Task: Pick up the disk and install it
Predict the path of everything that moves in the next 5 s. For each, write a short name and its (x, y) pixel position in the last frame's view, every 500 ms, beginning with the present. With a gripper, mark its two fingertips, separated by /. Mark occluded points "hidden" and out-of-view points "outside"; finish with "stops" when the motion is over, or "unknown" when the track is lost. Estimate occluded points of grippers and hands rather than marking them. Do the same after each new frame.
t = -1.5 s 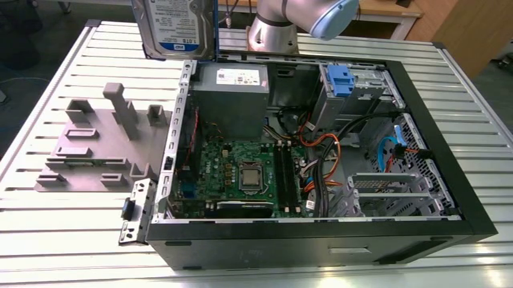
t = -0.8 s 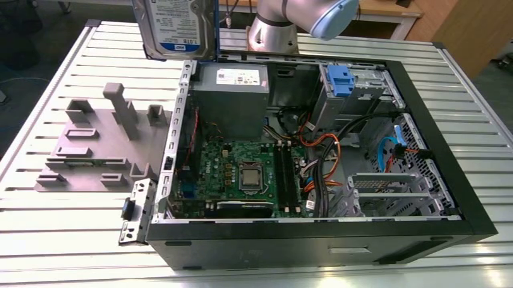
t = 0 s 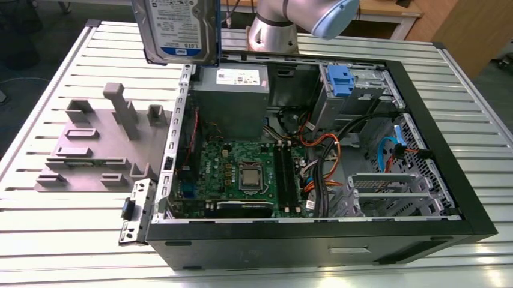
hard disk in blue caddy: (176, 18) (186, 19) (196, 19) (207, 19) (211, 19) (211, 19) (213, 19) (217, 20) (221, 22) (221, 26) (225, 29)
gripper: outside outside outside outside outside outside outside outside outside outside outside/(193, 4)

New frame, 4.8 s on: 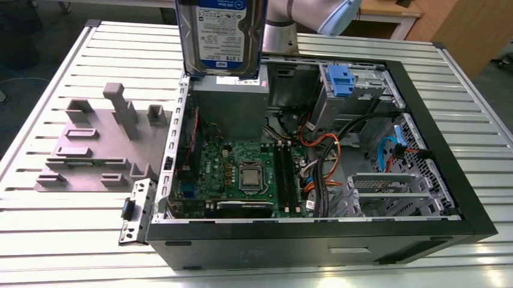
hard disk in blue caddy: (221, 29) (231, 30) (242, 31) (252, 32) (256, 34) (256, 35) (256, 36) (259, 36) (263, 36) (269, 36) (276, 37)
gripper: outside/(192, 3) outside/(198, 5) outside/(216, 7) outside/(227, 9) (230, 1)/(229, 12) (230, 3)/(229, 14) (230, 3)/(229, 14) (232, 3)/(231, 14) (236, 3)/(236, 15) (246, 4)/(246, 15) (253, 5)/(253, 16)

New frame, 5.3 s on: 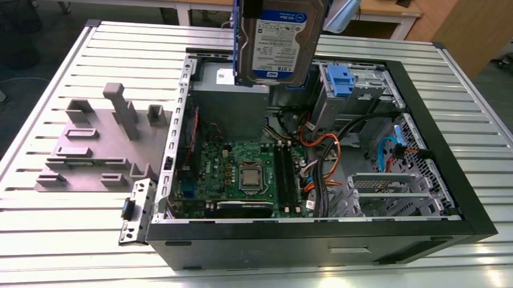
hard disk in blue caddy: (280, 37) (280, 37) (281, 38) (281, 38) (281, 38) (281, 38) (282, 41) (283, 49) (285, 54) (289, 59) (302, 60)
gripper: (253, 5)/(253, 16) (254, 5)/(254, 16) (254, 6)/(254, 17) (254, 6)/(254, 17) (254, 6)/(254, 17) (254, 6)/(254, 18) (254, 8)/(254, 20) (255, 17)/(255, 29) (255, 25)/(256, 38) (257, 27)/(258, 40) (272, 28)/(273, 42)

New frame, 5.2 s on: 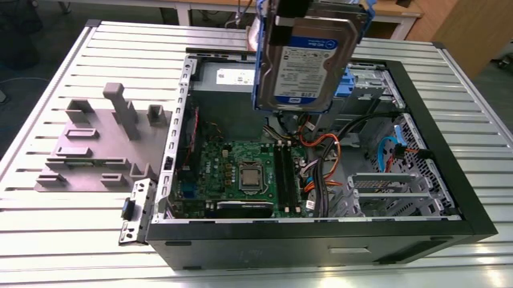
hard disk in blue caddy: (308, 61) (314, 61) (317, 62) (317, 62) (320, 69) (328, 73) (333, 76) (333, 77) (336, 84) (340, 91) (346, 96)
gripper: (278, 29)/(280, 42) (287, 30)/(289, 43) (287, 30)/(289, 43) (287, 31)/(290, 44) (289, 37)/(291, 51) (298, 41)/(300, 56) (302, 45)/(305, 60) (302, 45)/(305, 61) (304, 51)/(307, 68) (306, 60)/(309, 77) (312, 65)/(316, 82)

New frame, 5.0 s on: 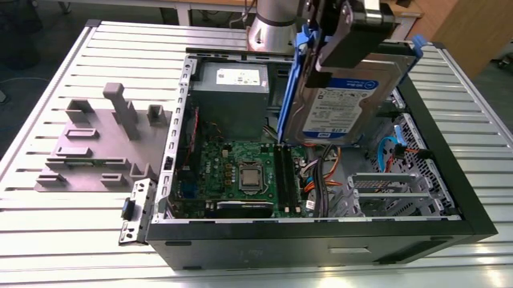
hard disk in blue caddy: (346, 96) (349, 97) (351, 98) (354, 99) (356, 101) (360, 104) (363, 107) (366, 109) (367, 111) (370, 112) (374, 113)
gripper: (312, 65)/(316, 82) (321, 68)/(325, 86) (321, 68)/(325, 86) (321, 68)/(325, 86) (321, 69)/(326, 87) (323, 73)/(327, 91) (330, 75)/(335, 93) (334, 78)/(339, 96) (334, 82)/(339, 101) (337, 83)/(342, 102) (341, 84)/(347, 103)

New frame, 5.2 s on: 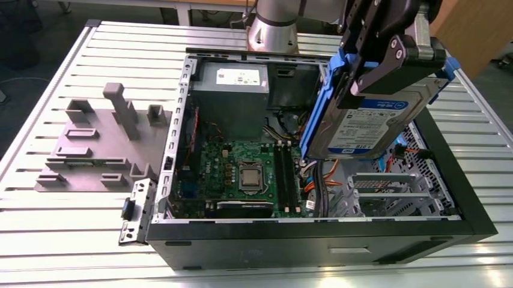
hard disk in blue caddy: (375, 113) (375, 113) (377, 113) (384, 115) (391, 117) (398, 121) (406, 124) (410, 128) (413, 131) stops
gripper: (341, 84)/(347, 103) (341, 84)/(347, 103) (341, 84)/(347, 103) (350, 86)/(356, 105) (357, 91)/(363, 109) (360, 96)/(366, 115) (374, 99)/(381, 117) (381, 101)/(388, 120) (382, 106)/(389, 125) stops

